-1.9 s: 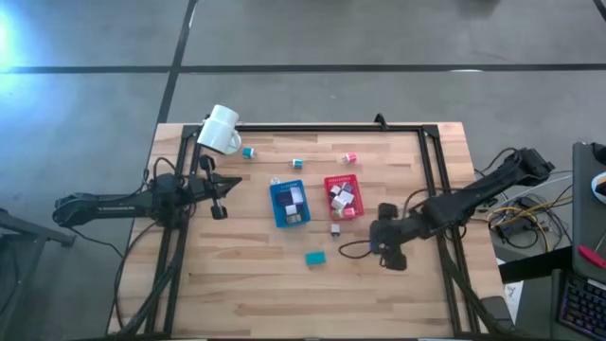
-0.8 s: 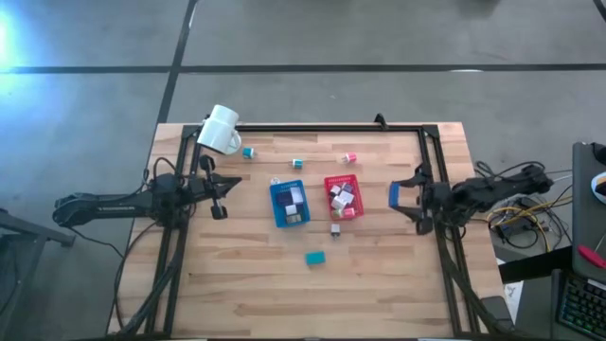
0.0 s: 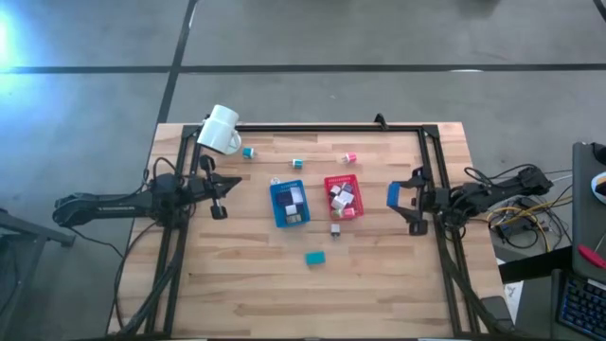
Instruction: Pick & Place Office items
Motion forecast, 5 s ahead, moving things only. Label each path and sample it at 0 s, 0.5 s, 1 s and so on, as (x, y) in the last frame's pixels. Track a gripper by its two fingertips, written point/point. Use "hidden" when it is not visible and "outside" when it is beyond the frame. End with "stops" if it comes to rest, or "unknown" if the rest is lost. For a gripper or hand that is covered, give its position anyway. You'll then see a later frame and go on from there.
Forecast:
blue rectangular box: (393, 194) (392, 195) (386, 194) (368, 196) (334, 194) (300, 196) (291, 198) (281, 200) stops
robot's right gripper: (391, 205)/(392, 185) (389, 206)/(390, 186) (385, 204)/(387, 185) (366, 208)/(369, 189) (329, 201)/(334, 183) (292, 205)/(295, 188) (287, 210)/(288, 193) (288, 209)/(290, 187) (306, 202)/(306, 184) (351, 190)/(352, 186) (348, 191)/(348, 191)

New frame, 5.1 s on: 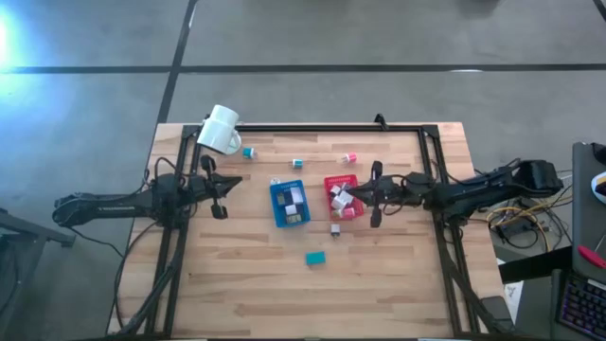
robot's right gripper: (346, 191)/(346, 191) (336, 195)/(336, 195) (340, 189)/(340, 189) (341, 189)/(341, 189) (352, 187)/(352, 187) (371, 180)/(371, 180) (371, 181)/(371, 181) (368, 176)/(368, 176) (368, 170)/(368, 170) (361, 152)/(361, 151) (353, 161)/(349, 151)

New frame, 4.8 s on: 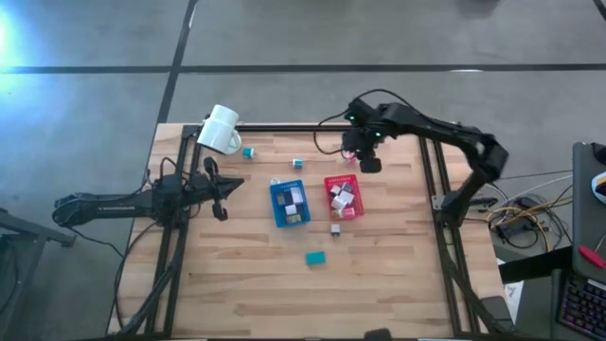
pink and white stamp: (348, 158) (348, 158) (348, 158) (348, 158) (347, 158) (356, 164) (365, 170) (380, 178) stops
robot's right gripper: (354, 158)/(353, 151) (349, 164)/(344, 153) (353, 161)/(349, 151) (352, 163)/(348, 153) (351, 163)/(350, 158) (347, 152)/(347, 146) (364, 175)/(362, 168) (375, 184)/(375, 177) stops

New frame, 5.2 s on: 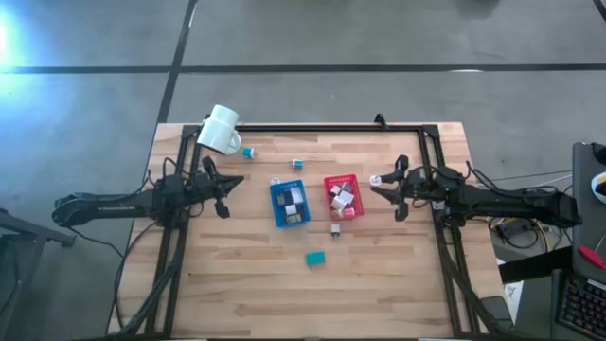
pink and white stamp: (375, 181) (371, 182) (361, 183) (350, 184) (341, 188) (334, 190) stops
robot's right gripper: (371, 187)/(372, 180) (368, 188)/(368, 181) (364, 188)/(364, 181) (348, 191)/(348, 185) (335, 198)/(336, 192) (334, 199)/(335, 192) (334, 200)/(336, 191) (337, 200)/(339, 190) (339, 196)/(341, 186) (366, 198)/(366, 185) (380, 193)/(380, 187)

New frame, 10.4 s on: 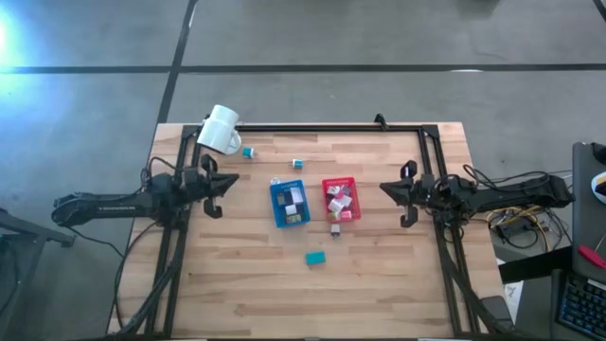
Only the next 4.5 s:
robot's left gripper: (239, 176)/(239, 176) (233, 185)/(233, 185) (240, 181)/(240, 182) (246, 184)/(246, 184) (246, 184)/(246, 184) (246, 186)/(246, 186) (247, 176)/(247, 177) (248, 171)/(248, 171) (255, 173)/(256, 174) (245, 154)/(248, 157)
robot's right gripper: (380, 185)/(380, 185) (373, 190)/(373, 190) (369, 191)/(369, 191) stops

